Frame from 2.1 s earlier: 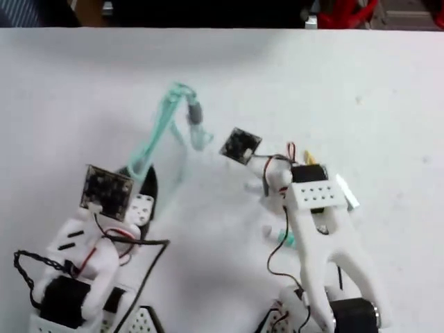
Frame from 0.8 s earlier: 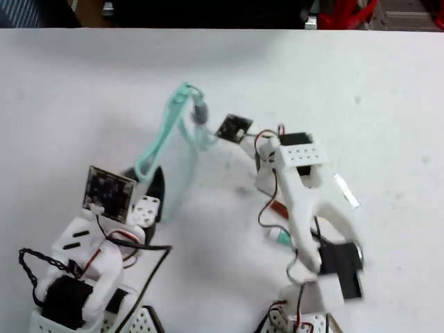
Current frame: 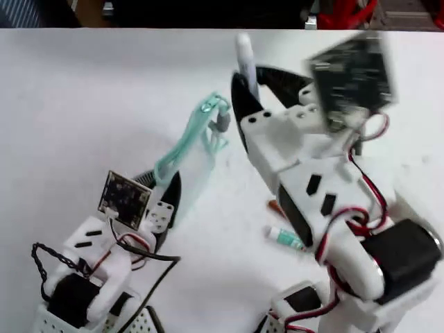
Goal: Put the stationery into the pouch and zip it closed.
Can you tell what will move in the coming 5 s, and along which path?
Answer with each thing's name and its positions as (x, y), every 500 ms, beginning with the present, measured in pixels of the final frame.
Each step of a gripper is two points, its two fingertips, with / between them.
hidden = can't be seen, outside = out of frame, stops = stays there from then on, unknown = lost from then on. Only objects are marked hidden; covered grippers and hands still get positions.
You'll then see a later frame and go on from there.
teal mesh zipper pouch: (192, 157) (187, 157) (185, 156) (185, 156) (178, 151) (173, 148) stops
white pen: (251, 83) (210, 68) (188, 73) hidden hidden hidden hidden hidden hidden hidden hidden
yellow pen: hidden (324, 187) hidden (324, 187) hidden (324, 187) (324, 187) (324, 187) hidden (203, 49) (177, 72)
left gripper: (169, 167)/(178, 171) (153, 166)/(181, 170) (148, 164)/(183, 167) (148, 163)/(183, 166) (140, 161)/(176, 162) (135, 160)/(171, 160) (136, 161)/(171, 162) (136, 161)/(171, 162) (136, 161)/(171, 162) (139, 161)/(175, 163) (140, 161)/(176, 164)
right gripper: (235, 71)/(254, 67) (198, 41)/(217, 39) (177, 43)/(195, 43) (168, 91)/(191, 81) (226, 100)/(256, 89) (312, 126)/(336, 114) (305, 165)/(323, 155) (309, 165)/(317, 160) (271, 95)/(279, 90) (217, 33)/(235, 29) (170, 38)/(187, 34)

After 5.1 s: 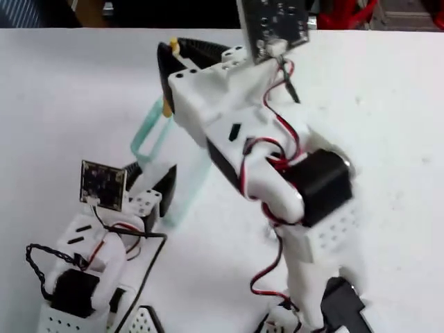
white eraser: hidden hidden hidden hidden hidden hidden hidden (193, 46) (169, 39) (151, 60) (143, 78)
right gripper: (161, 42)/(178, 38) (211, 58)/(244, 48) (300, 94)/(334, 79) (326, 175)/(353, 162) (336, 194)/(353, 184) (333, 177)/(346, 168) (271, 125)/(288, 115) (194, 66)/(218, 53) (156, 47)/(179, 36) (138, 68)/(160, 57) (132, 86)/(152, 75)

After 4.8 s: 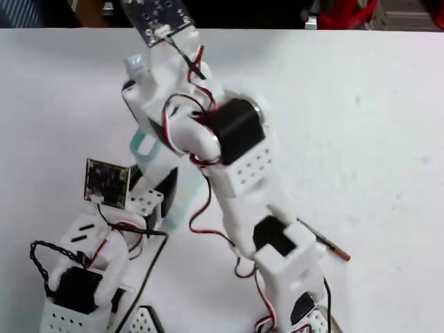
white eraser: (140, 72) (148, 86) (155, 100) hidden hidden hidden hidden hidden hidden hidden hidden
brown and black marker: (309, 230) (309, 230) (309, 230) hidden (309, 230) (309, 230) (309, 231) (308, 233) (300, 179) (266, 94) (144, 38)
right gripper: (128, 81)/(148, 70) (137, 93)/(158, 81) (147, 104)/(167, 93) (185, 109)/(226, 80) (273, 121)/(306, 106) (287, 184)/(313, 167) (279, 216)/(299, 199) (279, 216)/(291, 205) (277, 163)/(287, 155) (249, 81)/(263, 75) (123, 26)/(143, 19)

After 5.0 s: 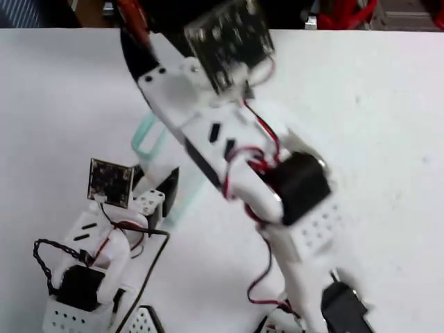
right gripper: (123, 26)/(143, 19) (139, 57)/(169, 42) (159, 79)/(198, 59) (181, 74)/(222, 56) (181, 77)/(221, 60) (181, 82)/(220, 64) (184, 94)/(220, 76) (211, 143)/(239, 123) (253, 205)/(271, 182) (270, 241)/(282, 216) (279, 249)/(287, 231)

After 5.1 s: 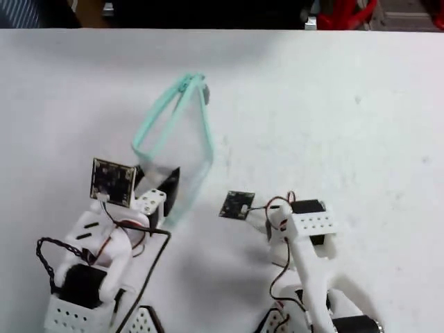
teal mesh zipper pouch: (175, 147) (175, 147) (175, 147) (175, 147) (175, 147) (177, 147) (182, 147) (187, 147) (193, 147) (195, 147) (200, 149)
green and white glue stick: hidden hidden hidden (164, 64) (148, 67) hidden hidden hidden hidden hidden hidden
left gripper: (144, 164)/(180, 166) (144, 164)/(180, 166) (144, 164)/(180, 166) (144, 164)/(180, 166) (144, 164)/(180, 166) (144, 164)/(180, 166) (151, 165)/(181, 168) (162, 167)/(181, 170) (173, 169)/(182, 173) (176, 170)/(184, 174) (178, 173)/(187, 178)
right gripper: (280, 249)/(287, 233) (269, 192)/(280, 178) (239, 128)/(254, 117) (149, 61)/(171, 49) (141, 71)/(166, 59) (180, 86)/(213, 70) (203, 99)/(239, 81) (215, 111)/(251, 93) (228, 123)/(262, 105) (214, 119)/(230, 106) (228, 100)/(241, 92)

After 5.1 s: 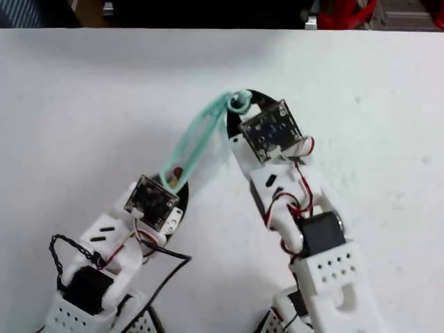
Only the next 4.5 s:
teal mesh zipper pouch: (201, 149) (202, 152) (204, 157) (205, 158) (205, 159) (205, 158) (208, 162) (217, 175) (219, 183) (225, 183)
left gripper: (179, 174)/(187, 179) (181, 177)/(189, 182) (181, 177)/(189, 182) (181, 177)/(189, 183) (181, 178)/(189, 183) (181, 178)/(189, 183) (181, 178)/(190, 184) (180, 179)/(193, 188) (152, 177)/(185, 193) (126, 176)/(166, 194)
right gripper: (230, 96)/(243, 89) (205, 147)/(218, 137) (173, 196)/(183, 185) (150, 215)/(157, 204) (139, 236)/(150, 218) (161, 237)/(193, 190) (176, 216)/(213, 147) (188, 202)/(208, 153) (188, 185)/(200, 165) (204, 176)/(214, 163)

